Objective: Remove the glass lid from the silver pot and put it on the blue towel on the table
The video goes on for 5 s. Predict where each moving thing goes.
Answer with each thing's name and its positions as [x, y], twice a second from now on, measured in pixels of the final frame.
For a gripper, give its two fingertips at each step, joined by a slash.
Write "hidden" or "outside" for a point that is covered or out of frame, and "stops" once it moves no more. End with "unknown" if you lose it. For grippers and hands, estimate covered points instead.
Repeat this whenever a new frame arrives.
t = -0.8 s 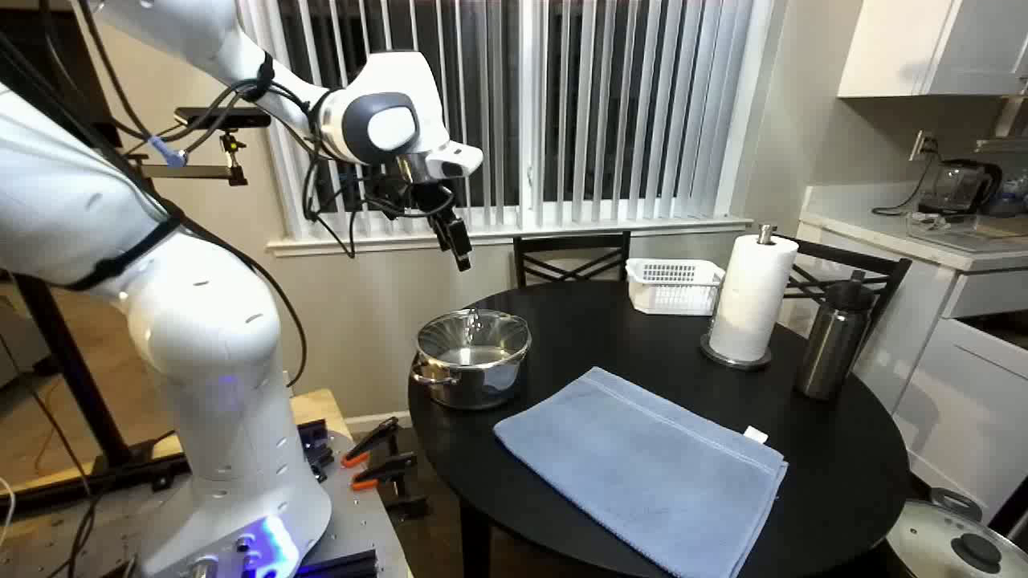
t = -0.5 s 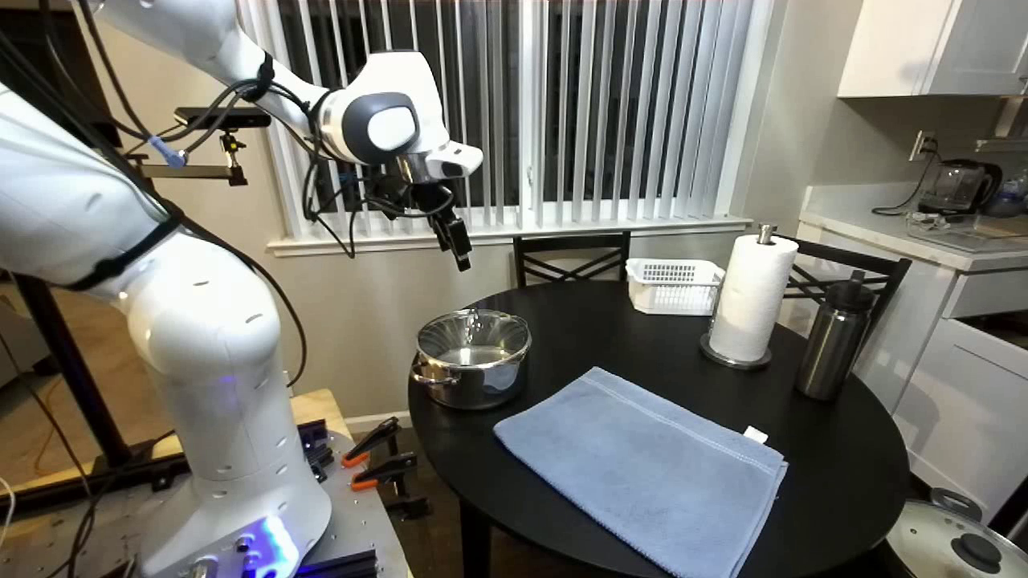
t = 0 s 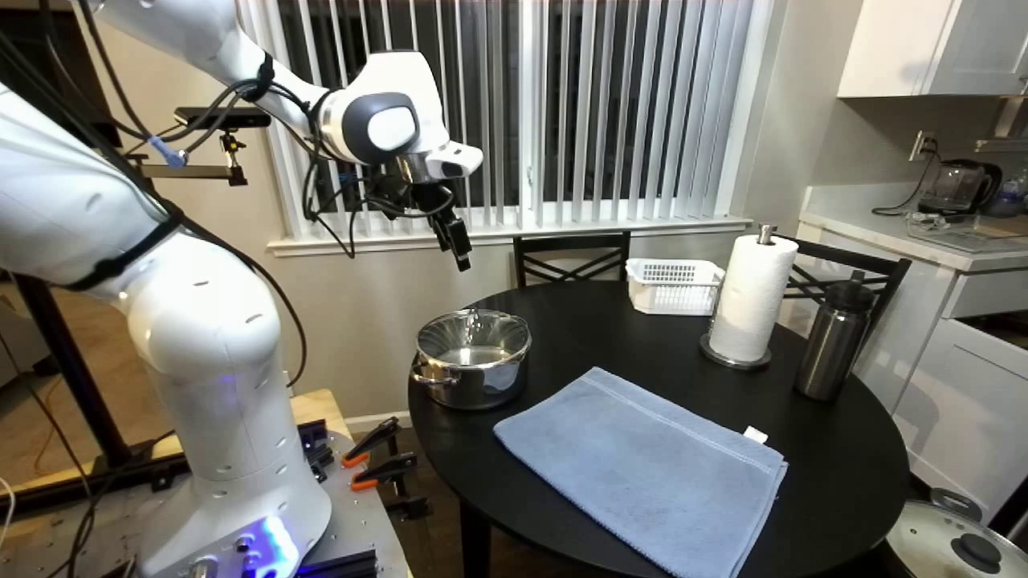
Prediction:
gripper: [464, 269]/[448, 251] [464, 269]/[448, 251] [480, 262]/[453, 250] [481, 266]/[445, 258] [481, 276]/[444, 270] [485, 276]/[447, 272] [509, 287]/[469, 290] [504, 303]/[464, 304] [489, 311]/[449, 308] [486, 313]/[445, 309] [480, 318]/[454, 316]

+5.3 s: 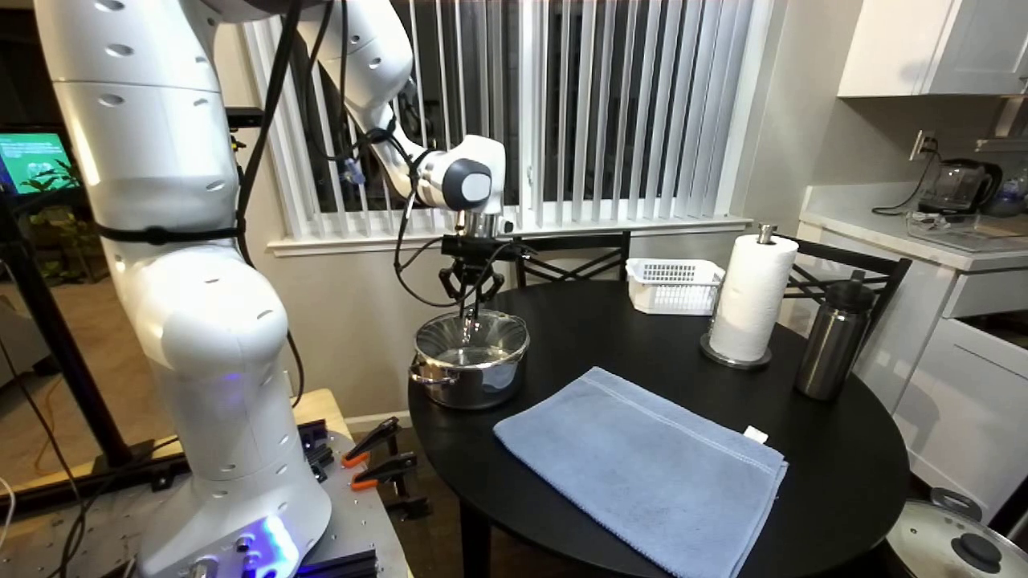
glass lid: [472, 336] [471, 336] [487, 314] [511, 308] [551, 336] [592, 365] [620, 387] [628, 398] [617, 407] [611, 419] [610, 424]
gripper: [475, 317]/[463, 316] [473, 317]/[466, 316] [481, 298]/[474, 297] [511, 278]/[503, 277] [550, 311]/[542, 308] [593, 331]/[585, 328] [620, 362]/[611, 358] [630, 370]/[622, 366] [619, 382]/[611, 378] [615, 391]/[607, 387] [625, 373]/[601, 362]

